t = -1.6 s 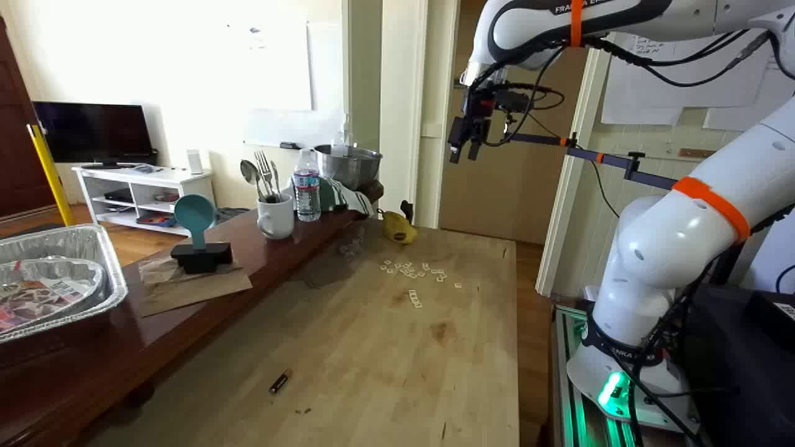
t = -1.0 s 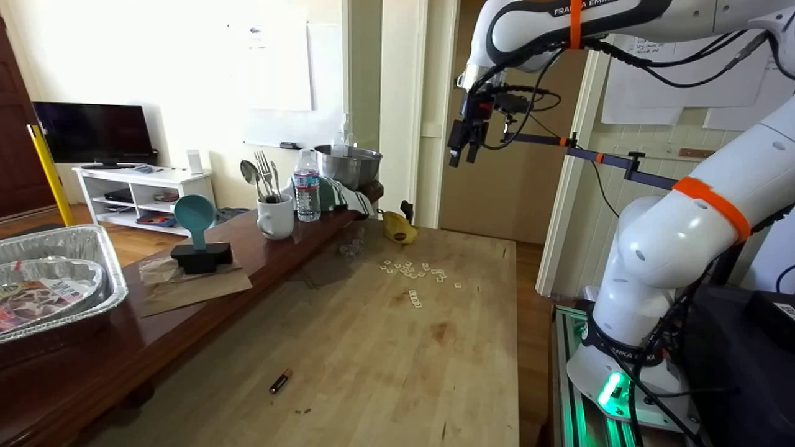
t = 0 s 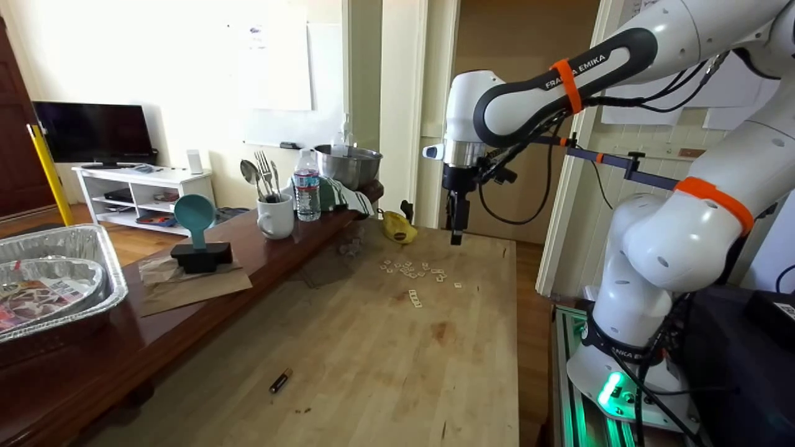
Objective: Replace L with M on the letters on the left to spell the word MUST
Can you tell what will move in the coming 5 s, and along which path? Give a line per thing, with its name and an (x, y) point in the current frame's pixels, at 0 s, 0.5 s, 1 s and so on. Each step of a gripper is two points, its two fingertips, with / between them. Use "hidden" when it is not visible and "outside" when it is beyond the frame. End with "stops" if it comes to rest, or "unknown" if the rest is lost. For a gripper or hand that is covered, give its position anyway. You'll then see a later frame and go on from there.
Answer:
letter tile L: (417, 304) (417, 304) (417, 304) (417, 304) (417, 304) (417, 304) (417, 304) (417, 304) (419, 305) (427, 303) (442, 295)
gripper: (450, 230)/(456, 244) (446, 246)/(454, 261) (437, 283)/(443, 292) (429, 302)/(429, 302) (423, 306)/(423, 306) (420, 301)/(420, 301) (420, 302)/(420, 302) (418, 303)/(418, 304) (417, 304)/(418, 305) (426, 303)/(426, 303) (444, 292)/(444, 292)

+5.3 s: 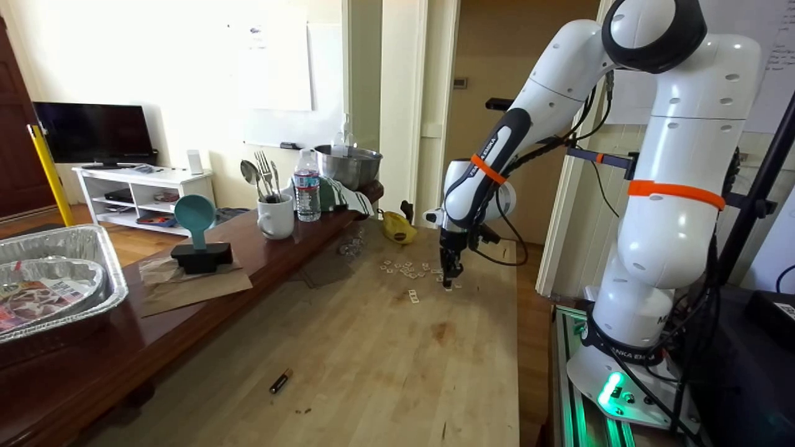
gripper: (446, 286)/(447, 286) (424, 259)/(424, 259) (415, 248)/(415, 249) (408, 241)/(408, 242) (392, 246)/(392, 246) (385, 255)/(385, 255) (383, 264)/(383, 265) (381, 265)/(381, 265) (379, 267)/(379, 267) (381, 271)/(381, 271) (383, 279)/(383, 279)

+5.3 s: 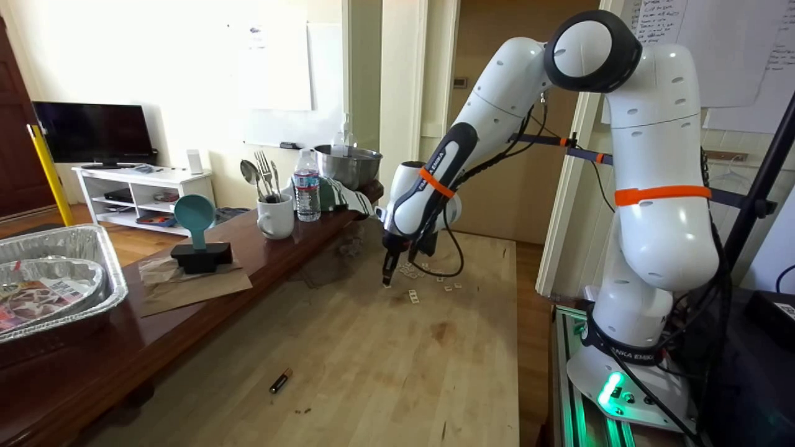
letter tile M: (388, 287) (392, 292) (396, 297) (400, 302) (401, 302) (401, 302) (401, 302) (402, 302) (402, 302) (406, 305) (408, 306)
gripper: (386, 283)/(386, 283) (392, 290)/(392, 290) (398, 295)/(398, 295) (398, 298)/(398, 298) (392, 294)/(392, 294) (395, 294)/(395, 294) (399, 298)/(399, 298) (401, 297)/(401, 297) (401, 298)/(401, 298) stops

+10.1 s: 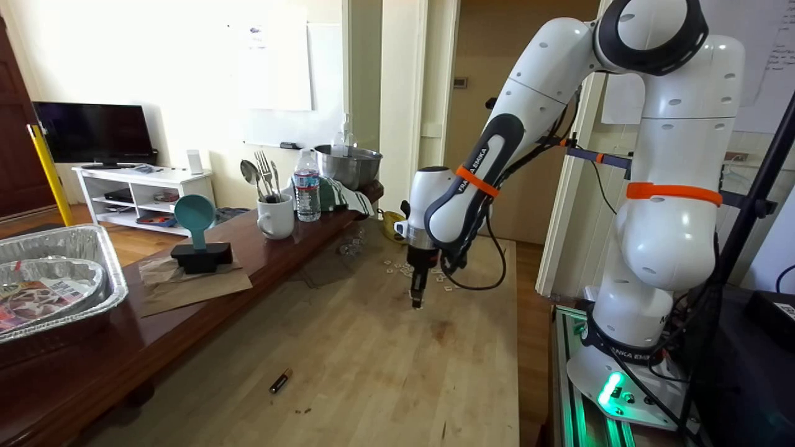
gripper: (416, 306)/(416, 306) (419, 305)/(419, 306) (420, 303)/(420, 303) (420, 303)/(420, 303) (417, 300)/(417, 301) (407, 292)/(407, 292) (403, 296)/(404, 296) stops

